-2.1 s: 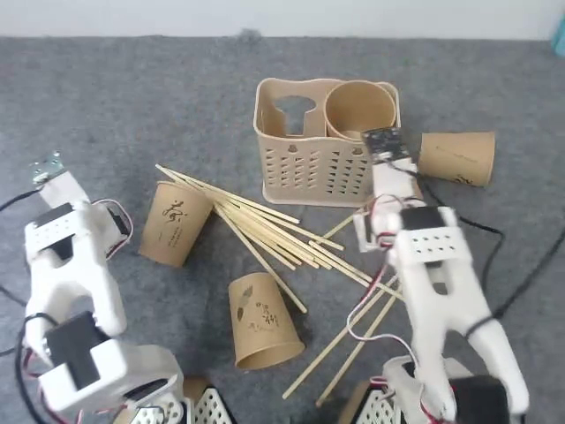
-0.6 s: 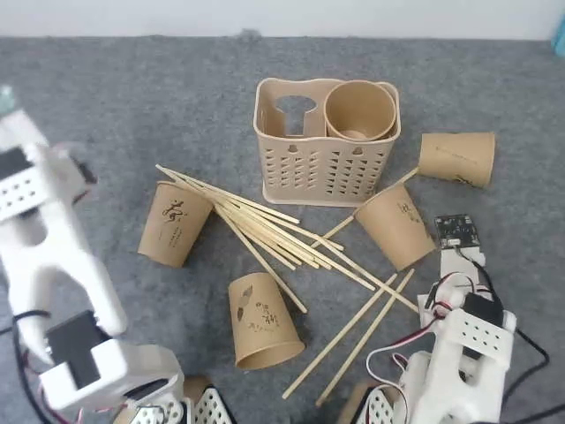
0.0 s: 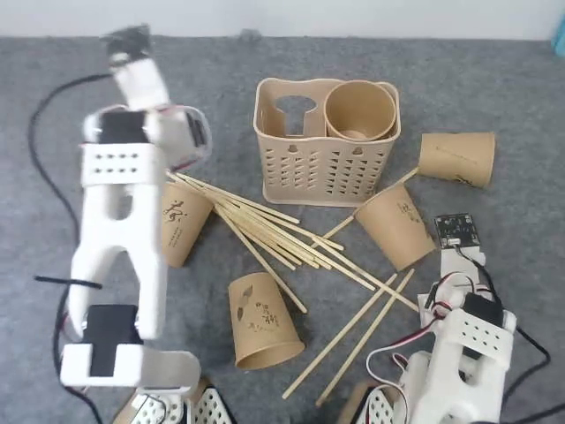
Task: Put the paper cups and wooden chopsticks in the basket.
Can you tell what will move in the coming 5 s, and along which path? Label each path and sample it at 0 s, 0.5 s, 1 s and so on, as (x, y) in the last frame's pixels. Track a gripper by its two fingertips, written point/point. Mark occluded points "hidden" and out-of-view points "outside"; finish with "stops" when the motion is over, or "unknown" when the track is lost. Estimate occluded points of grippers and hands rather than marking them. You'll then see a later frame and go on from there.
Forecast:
brown paper cup: (175, 223) (162, 246) (149, 268) (136, 291) (133, 291) (133, 291) (114, 273) (129, 201) (182, 107) (343, 60) (373, 93)
left gripper: (196, 173)/(173, 180) (175, 208)/(155, 214) (155, 243)/(138, 249) (134, 277)/(120, 283) (124, 284)/(99, 291) (111, 289)/(99, 292) (96, 273)/(87, 276) (114, 213)/(106, 217) (157, 131)/(148, 135) (309, 78)/(299, 79) (351, 99)/(341, 99)

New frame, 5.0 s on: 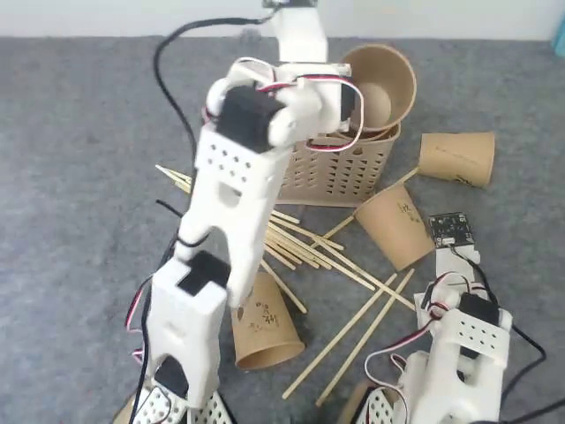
brown paper cup: (373, 93) (358, 117) (358, 117) (358, 117) (358, 117) (358, 117) (358, 117) (358, 117) (358, 117) (358, 117) (355, 122)
brown paper cup: (395, 225) (395, 225) (395, 225) (395, 225) (398, 226) (401, 226) (404, 226) (407, 226) (406, 228) (400, 231) (394, 242)
left gripper: (351, 99)/(341, 99) (350, 91)/(318, 99) (233, 146)/(181, 168) (189, 226)/(155, 246) (185, 226)/(154, 244) (181, 225)/(152, 242) (177, 224)/(150, 240) (177, 224)/(150, 240) (176, 223)/(150, 240) (175, 221)/(149, 238) (174, 219)/(148, 237)
right gripper: (425, 301)/(439, 303) (425, 301)/(439, 303) (425, 301)/(439, 303) (425, 301)/(439, 303) (424, 287)/(438, 290) (423, 274)/(437, 276) (422, 260)/(436, 263) (450, 222)/(464, 227) (454, 198)/(468, 203) (424, 193)/(438, 197) (399, 210)/(414, 213)

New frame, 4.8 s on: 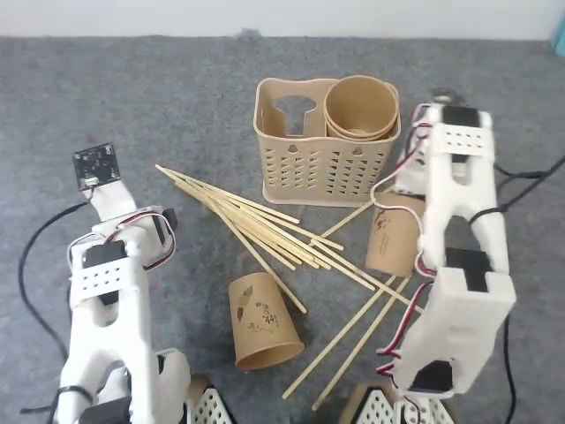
brown paper cup: (358, 117) (350, 131) (353, 126) stops
brown paper cup: (396, 233) (389, 254) (392, 251) (394, 254) (398, 248) (406, 193) (389, 105) (372, 94) (362, 104) (358, 112) (355, 118)
brown paper cup: hidden (459, 161) (461, 175) stops
beige plastic basket: (325, 143) (315, 150) (319, 148) stops
brown paper cup: (358, 121) (349, 135) (352, 131) stops
right gripper: (406, 191)/(420, 194) (388, 238)/(404, 240) (411, 237)/(431, 238) (415, 243)/(432, 245) (421, 240)/(435, 243) (432, 189)/(442, 191) (422, 110)/(434, 110) (400, 99)/(411, 100) (392, 123)/(403, 124) (408, 209)/(424, 209) (418, 282)/(438, 282)

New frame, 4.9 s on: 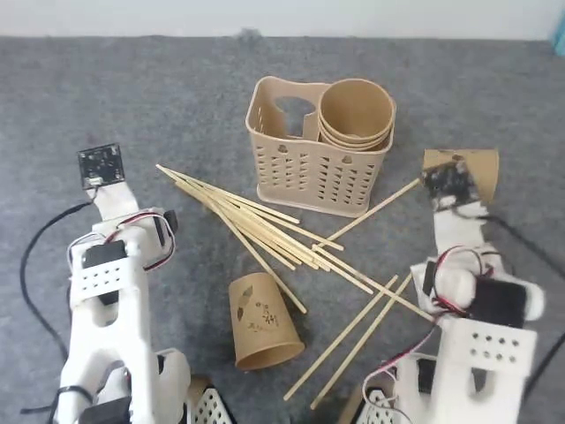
brown paper cup: (263, 322) (263, 322) (263, 322) (263, 322) (265, 322) (257, 315) (261, 320) (269, 326) (272, 325) (275, 324) (267, 346)
left gripper: (175, 220)/(148, 237) (177, 257)/(152, 259) (205, 312)/(193, 280) (240, 323)/(237, 282) (259, 313)/(242, 284) (247, 293)/(226, 279) (207, 270)/(191, 266) (208, 269)/(190, 266) (242, 286)/(220, 277) (275, 302)/(251, 287) (230, 290)/(210, 282)
right gripper: (420, 277)/(441, 277) (410, 296)/(429, 295) stops

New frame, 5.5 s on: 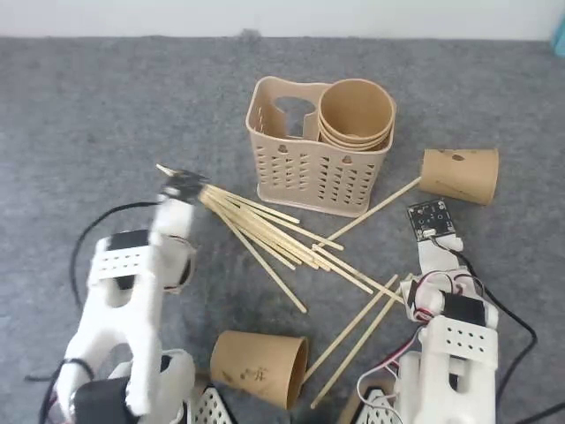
brown paper cup: (260, 367) (263, 357) (266, 349) (265, 350) (259, 354) (278, 322) (300, 254) (312, 179) (325, 104) (360, 80) (363, 96)
left gripper: (185, 278)/(169, 277) (135, 262)/(121, 267) (94, 250)/(82, 258) stops
right gripper: (410, 294)/(428, 293) (376, 311)/(386, 296) (340, 329)/(343, 301) (301, 343)/(300, 311) (291, 339)/(290, 320) (294, 306)/(298, 297) (312, 242)/(320, 235) (335, 170)/(345, 165) (358, 99)/(370, 95) (391, 79)/(401, 78) (392, 88)/(407, 89)

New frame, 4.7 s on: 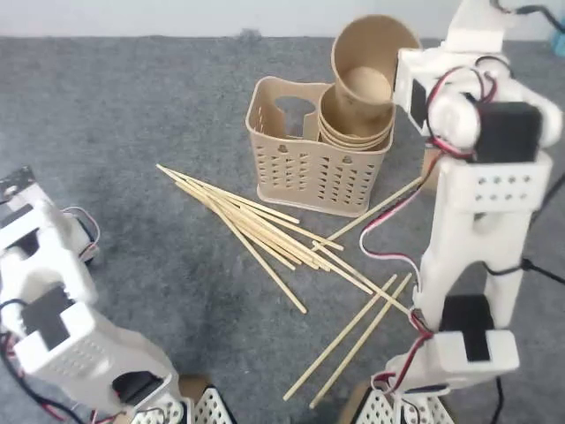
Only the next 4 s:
brown paper cup: (374, 71) (356, 112) stops
brown paper cup: (461, 175) (461, 175) (461, 175) (461, 175) (461, 175) (427, 156) (407, 139) (401, 137) (397, 136)
wooden chopstick: (367, 213) (367, 213) (367, 213) (367, 213) (367, 213) (360, 224) stops
right gripper: (403, 71)/(414, 72) (384, 99)/(403, 101) (482, 141)/(503, 148) (507, 175)/(521, 184) (500, 179)/(512, 187) (452, 159)/(467, 165) (416, 130)/(433, 134) (415, 128)/(436, 133) (449, 114)/(471, 122)

